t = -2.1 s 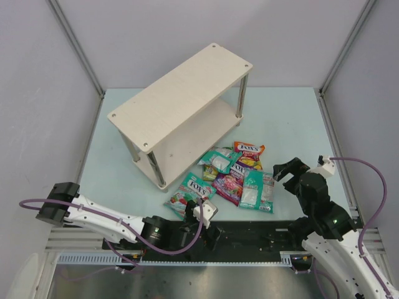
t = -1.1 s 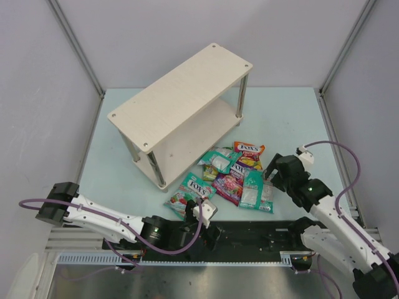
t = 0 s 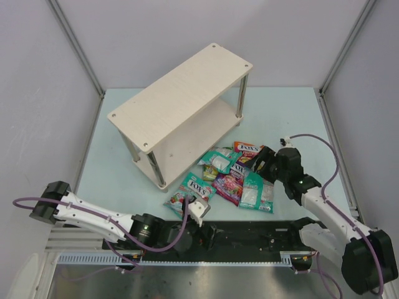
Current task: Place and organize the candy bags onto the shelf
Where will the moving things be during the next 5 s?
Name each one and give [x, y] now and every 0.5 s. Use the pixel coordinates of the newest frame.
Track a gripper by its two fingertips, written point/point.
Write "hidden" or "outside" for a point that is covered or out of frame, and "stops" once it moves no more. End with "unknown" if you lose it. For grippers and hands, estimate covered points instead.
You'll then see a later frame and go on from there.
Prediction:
teal Fox's candy bag: [219, 160] [219, 160] [226, 157] [252, 150] [266, 165] [260, 173] [260, 174] [271, 173] stops
robot's left gripper: [205, 212]/[222, 230] [203, 211]/[221, 228] [198, 210]/[215, 226] [198, 211]/[216, 227] [199, 211]/[217, 227] [199, 212]/[217, 227] [202, 196]/[222, 206] [238, 183]/[259, 190] [248, 180]/[269, 185] [256, 184]/[277, 189] [257, 186]/[278, 190]
robot's right gripper: [245, 163]/[257, 170] [232, 156]/[243, 163] [232, 157]/[232, 157] [260, 138]/[260, 138] [268, 154]/[268, 154] [230, 152]/[242, 152] [266, 156]/[278, 163] [274, 152]/[285, 160] [285, 152]/[295, 162] [283, 165]/[291, 176] [278, 173]/[282, 179]

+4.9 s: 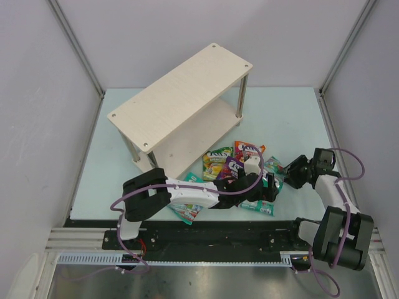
teal Fox's candy bag: [271, 174] [270, 174] [269, 174] [269, 174] [270, 175] [270, 175] [270, 175] [269, 171] [268, 171] [264, 172] [262, 171]
robot's left gripper: [257, 186]/[277, 190] [258, 187]/[279, 190] [259, 187]/[274, 188] [265, 187]/[265, 187] [248, 185]/[248, 185] [245, 181]/[245, 181] [248, 176]/[255, 176] [247, 177]/[254, 177] [243, 174]/[261, 175] [247, 177]/[265, 176] [252, 178]/[268, 176]
robot's right gripper: [278, 171]/[283, 178] [276, 178]/[276, 178] [275, 179]/[275, 179] [274, 179]/[274, 179] [275, 174]/[277, 179] [278, 172]/[285, 185] [282, 174]/[289, 187] [281, 173]/[281, 173] [280, 173]/[280, 173] [276, 173]/[276, 174] [274, 172]/[274, 172]

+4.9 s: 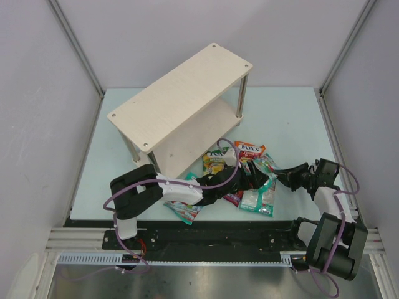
teal Fox's candy bag: [262, 171] [262, 169] [260, 171] [256, 175] [247, 175] [250, 165] [256, 153] [261, 146] [265, 146] [265, 145] [263, 141]
robot's left gripper: [251, 178]/[267, 176] [254, 179]/[265, 174] [255, 178]/[262, 174] [250, 178]/[253, 177] [243, 176]/[244, 176] [248, 160]/[249, 160] [252, 154]/[253, 155] [259, 146]/[260, 146] [263, 149]/[263, 149] [261, 145]/[261, 145] [255, 141]/[255, 141]
robot's right gripper: [274, 172]/[274, 173] [274, 170]/[274, 171] [272, 172]/[272, 173] [271, 167]/[273, 175] [270, 166]/[274, 174] [270, 154]/[274, 160] [273, 145]/[276, 149] [274, 143]/[276, 146] [271, 142]/[270, 144] stops

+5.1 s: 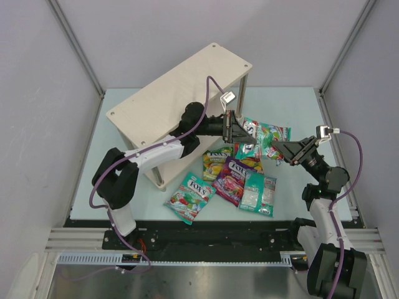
teal Fox's candy bag: [262, 140] [262, 141] [268, 141] [266, 138] [239, 138] [212, 131] [190, 138] [180, 148] [175, 152] [172, 155] [170, 154]
robot's left gripper: [255, 141]/[255, 141] [254, 141]/[255, 141] [254, 126]/[259, 124] [258, 121]/[269, 126] [214, 106]/[233, 115] [181, 115]/[204, 122] [163, 119]/[188, 125] [154, 123]/[179, 130] [150, 124]/[175, 131] [146, 126]/[171, 133] [145, 128]/[170, 135]
robot's right gripper: [272, 141]/[271, 142] [273, 141]/[272, 142] [278, 141]/[278, 141] [274, 137]/[275, 137] [248, 139]/[249, 140] [214, 132]/[215, 133] [182, 137]/[183, 137] [177, 147]/[178, 148] [172, 151]/[173, 152] [168, 154]/[169, 155] [167, 154]/[169, 155]

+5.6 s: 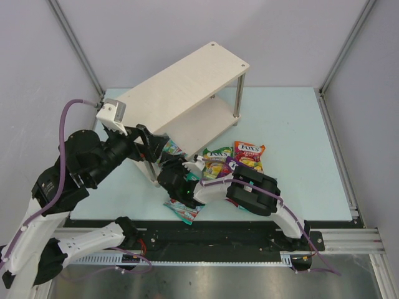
robot's right gripper: [165, 152]/[170, 157] [171, 155]/[177, 160] [172, 155]/[179, 161] [173, 156]/[181, 162] [175, 156]/[181, 163] [179, 162]/[186, 169] [178, 162]/[186, 169] [176, 162]/[185, 168] [177, 163]/[182, 166] [174, 159]/[178, 162] [171, 158]/[175, 160]

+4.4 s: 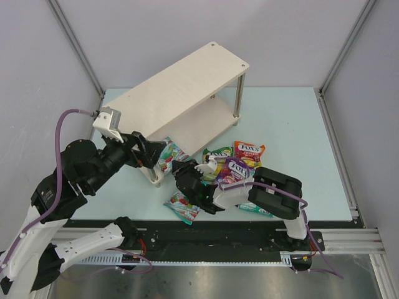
teal Fox's candy bag: [190, 197] [190, 197] [190, 197] [190, 197] [190, 197] [190, 197] [189, 197] [218, 174] [222, 175] [224, 181] [223, 185]
robot's left gripper: [143, 136]/[166, 142] [143, 136]/[166, 142] [142, 136]/[166, 141] [141, 135]/[165, 141] [141, 136]/[165, 142] [147, 138]/[170, 144] [148, 138]/[171, 144] [164, 131]/[187, 139] [199, 119]/[214, 142] [211, 129]/[214, 153] [222, 150]/[217, 170]
robot's right gripper: [175, 160]/[178, 163] [172, 158]/[176, 161] [168, 155]/[175, 161] [175, 157]/[184, 163] [200, 167]/[212, 170] [211, 193]/[223, 197] [203, 195]/[204, 195] [223, 171]/[223, 171] [228, 173]/[228, 173] [227, 181]/[227, 181] [228, 184]/[228, 184]

